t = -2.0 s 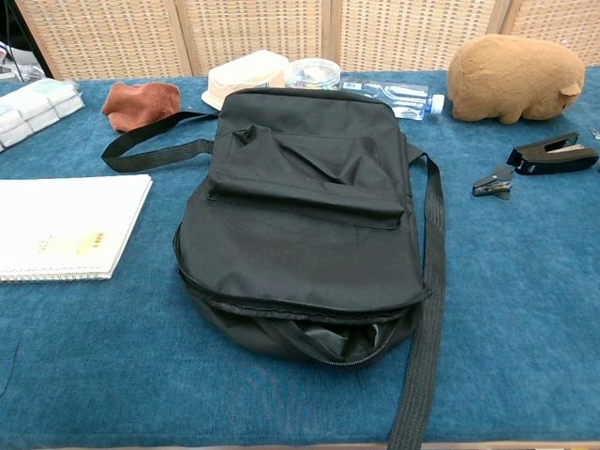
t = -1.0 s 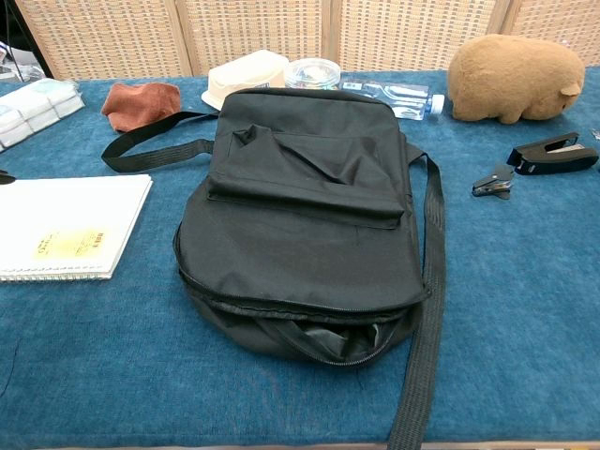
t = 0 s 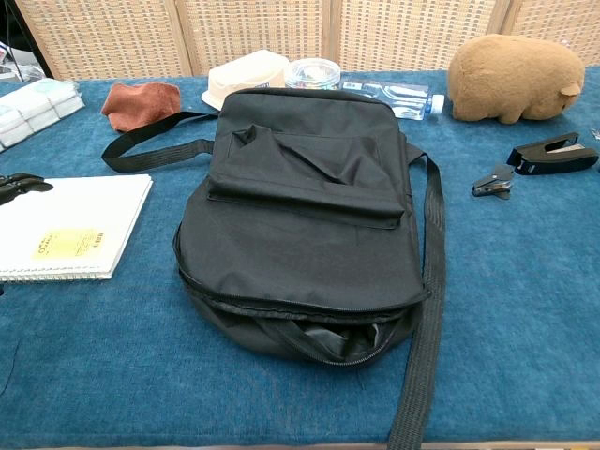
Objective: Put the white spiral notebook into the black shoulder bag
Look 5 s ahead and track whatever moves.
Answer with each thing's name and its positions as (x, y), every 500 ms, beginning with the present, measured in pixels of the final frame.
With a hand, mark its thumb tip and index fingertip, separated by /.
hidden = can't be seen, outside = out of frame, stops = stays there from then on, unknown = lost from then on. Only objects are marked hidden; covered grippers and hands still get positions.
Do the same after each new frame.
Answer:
white spiral notebook: (49, 228) (49, 225) (49, 184) (55, 175) (50, 156) (38, 114) (34, 47) (27, 15) (23, 19) (21, 21) (18, 21)
left hand: (4, 291)/(53, 188) (7, 283)/(52, 181) (14, 195)/(46, 164) (19, 183)/(55, 156) (12, 161)/(44, 135) (0, 141)/(23, 117) outside outside outside outside outside
right hand: outside outside outside outside outside outside (526, 240)/(442, 120) (453, 295)/(362, 182) (363, 332)/(283, 234) (331, 315)/(266, 236) (332, 271)/(291, 235)

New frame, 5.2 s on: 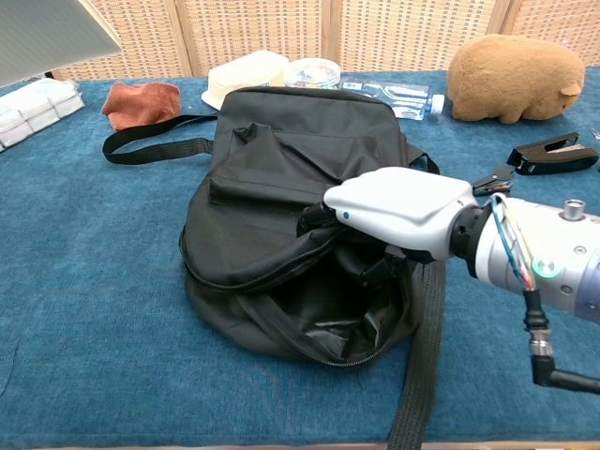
white spiral notebook: (17, 21) (19, 9) (17, 2) (76, 28) (178, 75) (178, 244) (322, 304) (355, 325) (351, 288) (342, 238) (320, 193)
black shoulder bag: (304, 226) (314, 235) (320, 235) (322, 232) (322, 230) (325, 222) (327, 218) (329, 215) (329, 212) (326, 206) (313, 184)
left hand: outside outside outside outside outside (141, 159)/(195, 105) (255, 243)/(310, 219) (274, 279)/(321, 273) (275, 260)/(311, 260) (274, 230)/(299, 232) (259, 198)/(281, 195)
right hand: (333, 253)/(301, 234) (348, 201)/(322, 186) (371, 144)/(352, 128) (387, 124)/(371, 108) (392, 124)/(377, 108) (396, 111)/(382, 99) (403, 101)/(389, 90) (389, 93)/(376, 84) (386, 90)/(373, 82) stops

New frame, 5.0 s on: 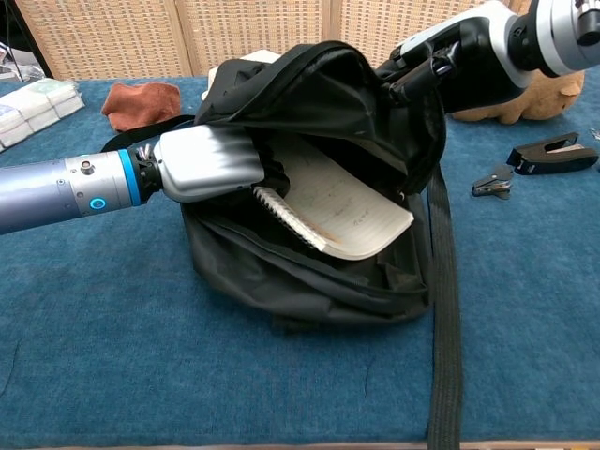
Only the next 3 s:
white spiral notebook: (321, 195) (304, 194) (292, 203) (293, 211) (292, 212) hidden hidden
black shoulder bag: (314, 185) (301, 184) (293, 191) (292, 200) (286, 204) (281, 206) (281, 206)
left hand: (261, 200)/(282, 196) (240, 200)/(282, 179) (206, 207)/(270, 151) (144, 174)/(196, 92) (96, 106)/(117, 39) outside outside
right hand: (383, 92)/(369, 82) (386, 92)/(373, 84) (392, 97)/(379, 88) (398, 110)/(384, 97) (397, 158)/(366, 114) (426, 240)/(357, 132) (537, 262)/(441, 122)

